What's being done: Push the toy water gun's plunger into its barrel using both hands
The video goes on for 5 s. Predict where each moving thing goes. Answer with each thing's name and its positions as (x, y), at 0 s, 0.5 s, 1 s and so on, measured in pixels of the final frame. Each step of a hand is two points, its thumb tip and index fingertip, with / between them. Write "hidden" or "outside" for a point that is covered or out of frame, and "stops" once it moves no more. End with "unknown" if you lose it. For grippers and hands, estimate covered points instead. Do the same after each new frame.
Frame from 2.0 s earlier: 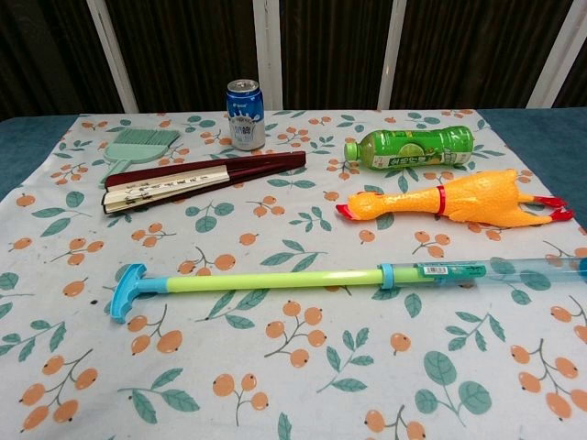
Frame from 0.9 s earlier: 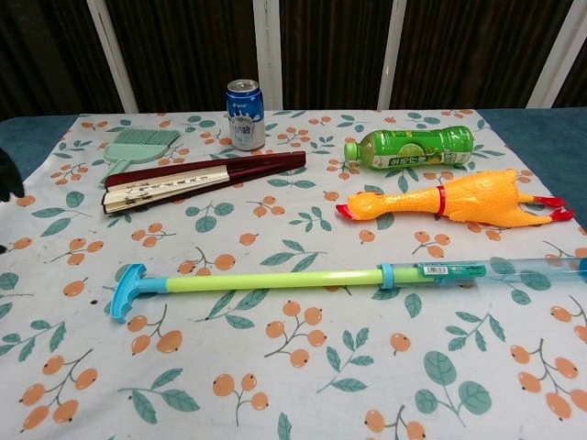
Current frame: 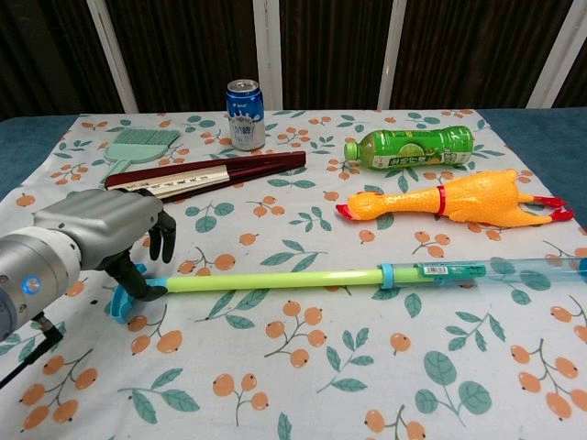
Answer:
green and blue toy water gun: (365, 277) (365, 277) (365, 277) (362, 268) (364, 261) (365, 258) (356, 263) (341, 263) (342, 261) (338, 263) (334, 266)
left robot hand: (164, 291)/(154, 258) (182, 297)/(170, 269) (183, 297)/(169, 274) (183, 293)/(164, 276) (185, 289)/(164, 272) (183, 282)/(163, 265) (168, 276)/(150, 257) (155, 274)/(137, 256) (153, 268)/(136, 249) (148, 268)/(130, 249) (140, 268)/(123, 248)
right robot hand: outside outside outside outside outside outside (575, 248)/(530, 166) (585, 273)/(551, 209) (585, 290)/(566, 238) (575, 293)/(566, 258) (582, 290)/(582, 265)

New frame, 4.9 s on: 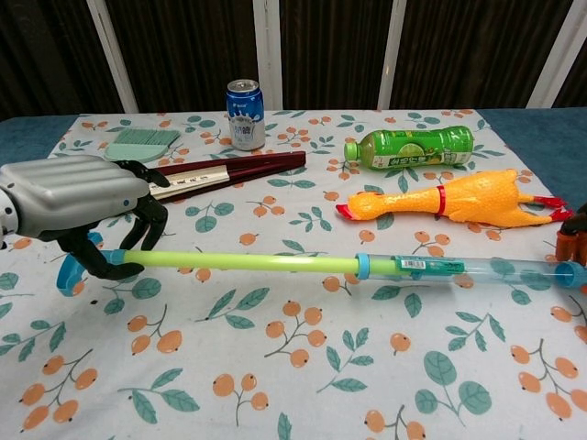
green and blue toy water gun: (334, 265) (334, 267) (337, 268) (338, 265) (332, 257) (317, 251) (306, 246) (306, 245) (309, 247) (317, 262) (325, 276)
left robot hand: (140, 268)/(124, 248) (139, 268)/(122, 249) (140, 269)/(123, 250) (145, 268)/(127, 249) (151, 261)/(134, 242) (157, 252)/(140, 234) (168, 250)/(150, 232) (182, 251)/(164, 233) (192, 254)/(178, 234) (182, 270)/(197, 227) (93, 271)/(130, 194)
right robot hand: (581, 288)/(581, 263) (584, 294)/(584, 268) (585, 295)/(585, 269) (583, 291)/(585, 264) (567, 284)/(576, 257) (530, 280)/(542, 254) (493, 271)/(506, 246) (478, 269)/(492, 244) (477, 271)/(491, 246) (498, 279)/(477, 221) (559, 276)/(513, 180)

